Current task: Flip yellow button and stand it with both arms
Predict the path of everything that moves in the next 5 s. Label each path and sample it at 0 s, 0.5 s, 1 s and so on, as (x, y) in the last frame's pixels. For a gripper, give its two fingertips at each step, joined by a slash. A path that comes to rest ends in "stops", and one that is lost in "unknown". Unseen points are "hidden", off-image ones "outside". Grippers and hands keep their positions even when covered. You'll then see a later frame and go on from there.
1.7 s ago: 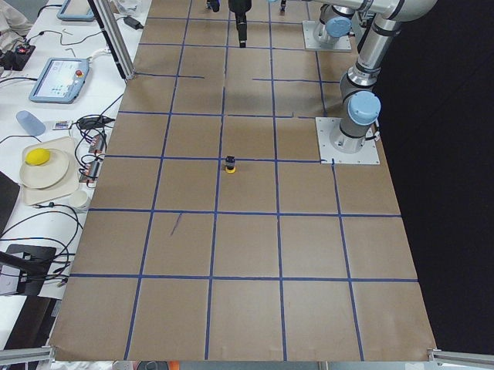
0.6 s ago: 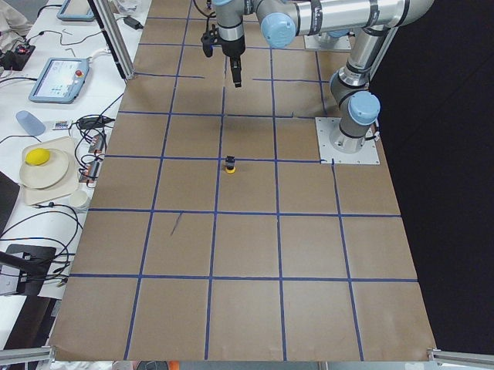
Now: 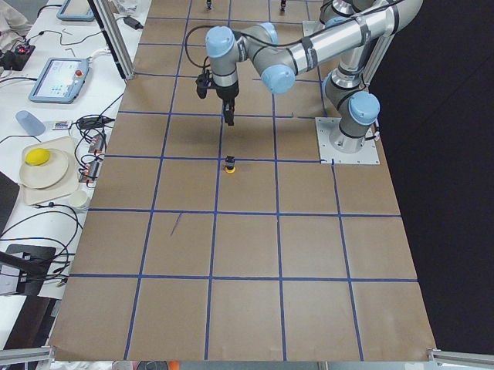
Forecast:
yellow push button with black body: (230, 164) (230, 164) (230, 164) (227, 140) (222, 91) (216, 42) (224, 25) hidden hidden hidden hidden
gripper: (230, 126)/(230, 120) (230, 142)/(230, 137) (230, 159)/(230, 154) (227, 142)/(228, 138) (220, 91)/(224, 89) (214, 40)/(219, 40) (221, 24)/(228, 25) outside outside outside outside

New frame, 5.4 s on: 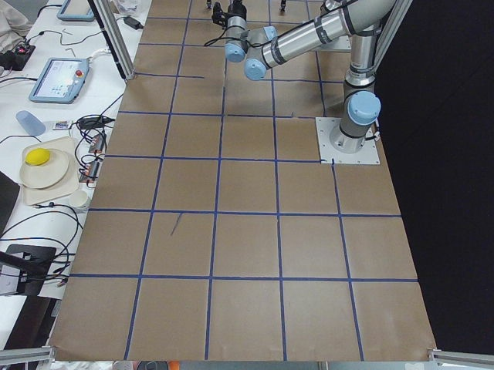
gripper: outside outside outside (219, 22)/(219, 18) (221, 32)/(221, 28) (222, 41)/(222, 37) (223, 47)/(223, 42) (224, 52)/(224, 47) stops

